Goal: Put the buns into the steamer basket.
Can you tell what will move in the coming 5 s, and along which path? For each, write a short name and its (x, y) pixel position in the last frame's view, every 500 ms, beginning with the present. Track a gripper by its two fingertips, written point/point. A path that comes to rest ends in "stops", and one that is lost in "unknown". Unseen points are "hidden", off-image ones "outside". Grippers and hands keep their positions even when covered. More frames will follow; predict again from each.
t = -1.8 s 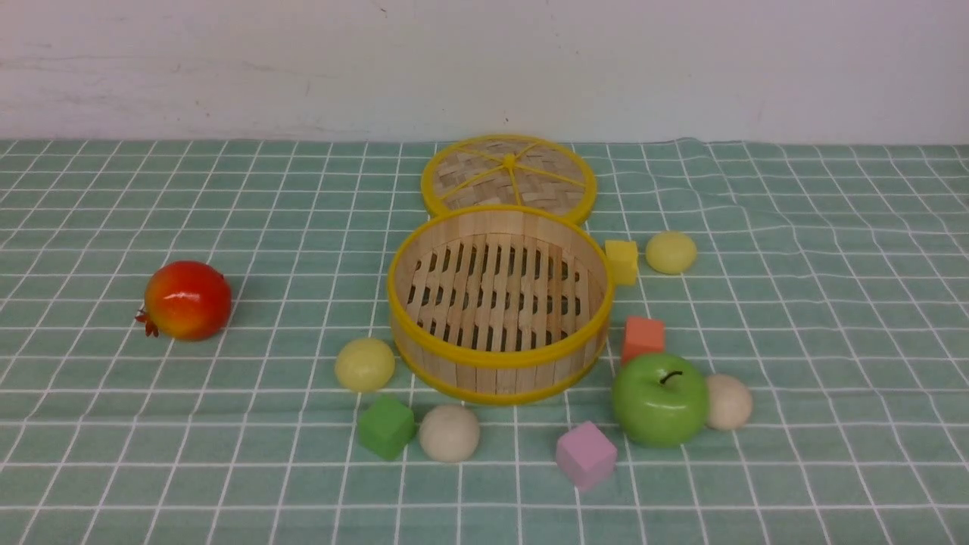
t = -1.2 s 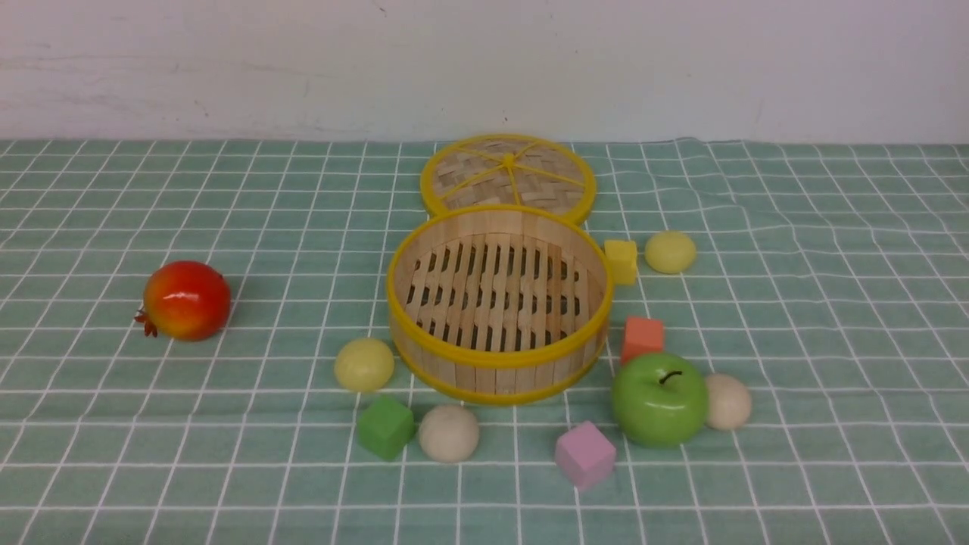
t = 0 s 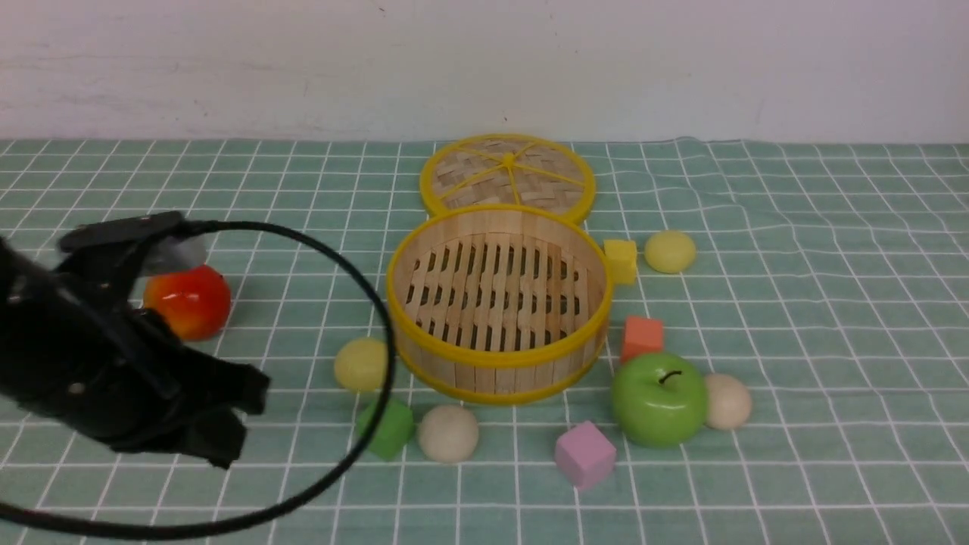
yellow bun: (365, 365) (364, 366) (363, 366) (359, 366) (457, 251) hidden hidden hidden hidden hidden hidden
robot's left gripper: (229, 435)/(229, 435) (354, 347)/(354, 347) (358, 340)/(388, 344) (366, 350)/(366, 350) (466, 221)/(466, 221) (427, 246)/(467, 253) (457, 394)/(466, 397) (448, 402)/(477, 417) (452, 411)/(484, 427) (461, 407)/(493, 423) (462, 428)/(463, 428)

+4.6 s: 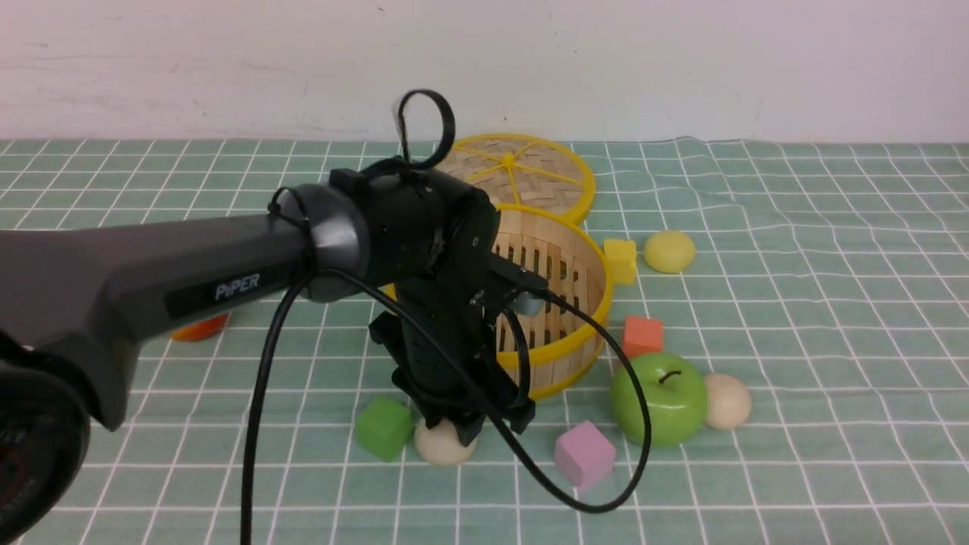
white bun: (445, 438) (438, 420) (488, 352) (526, 308) stops
robot's left gripper: (459, 414)/(490, 430) (457, 419)/(458, 419) (519, 268)/(519, 268) (527, 296)/(540, 303) (488, 170)/(550, 190) (290, 275)/(290, 275) (219, 488)/(219, 488) (221, 530)/(221, 530) stops
robot's right gripper: outside outside outside outside outside outside outside outside (818, 403)/(828, 398) (720, 401)/(738, 380) (703, 397)/(719, 376)

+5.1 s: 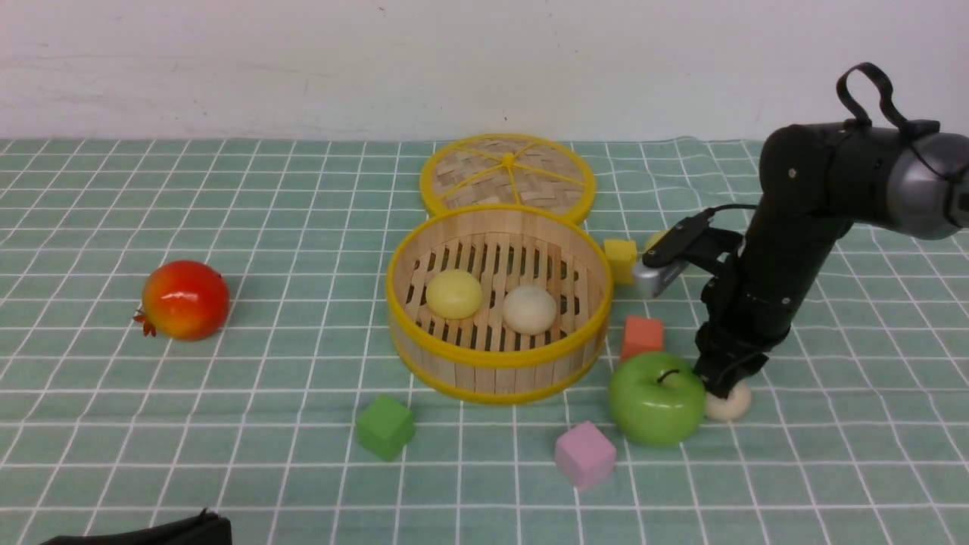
white bun: (725, 398) (745, 335) (540, 237) (520, 244) (524, 262) stops
yellow bun: (671, 251) (671, 251) (671, 251) (671, 251) (671, 251) (671, 251) (671, 251) (673, 249) (654, 230) (533, 202) (482, 246)
robot's right gripper: (706, 394)/(718, 379) (738, 333)/(741, 330) (539, 233)/(542, 230) (520, 251)/(525, 244) (515, 258)/(552, 215) (670, 190)/(706, 180) (650, 221)/(683, 215) (655, 242)/(676, 237) (675, 205)/(677, 205) (494, 186)/(497, 185) (462, 228)/(468, 226)

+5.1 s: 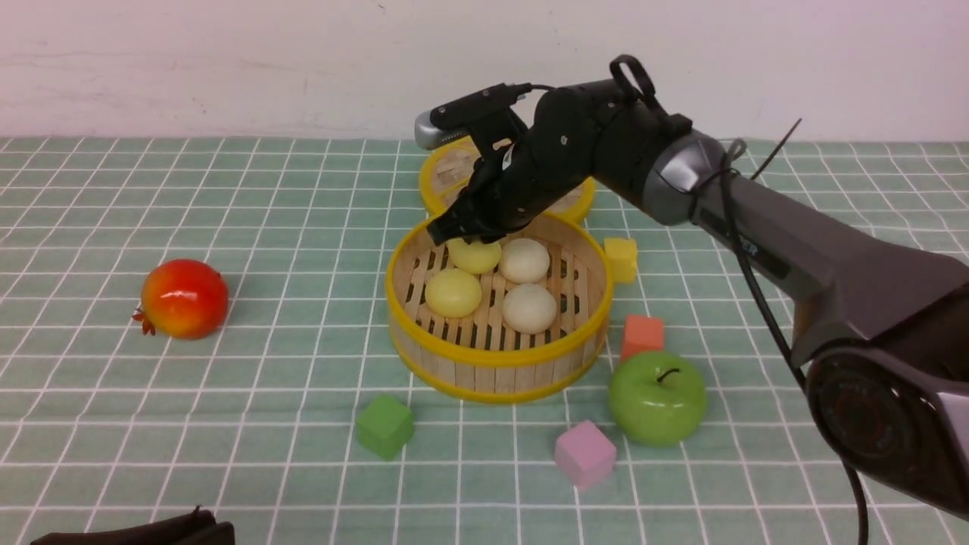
robot's left gripper: (214, 528)/(229, 536) (213, 528)/(230, 537) (213, 527)/(230, 537) (212, 527)/(231, 537) (212, 527)/(231, 537) (211, 526)/(232, 538) (211, 526)/(232, 538) (211, 526)/(232, 538) (197, 510)/(223, 531) outside/(2, 523) outside
robot's right gripper: (461, 232)/(467, 229) (445, 241)/(469, 227) (469, 208)/(505, 188) (628, 107)/(630, 105) (826, 120)/(826, 120) outside outside outside stops

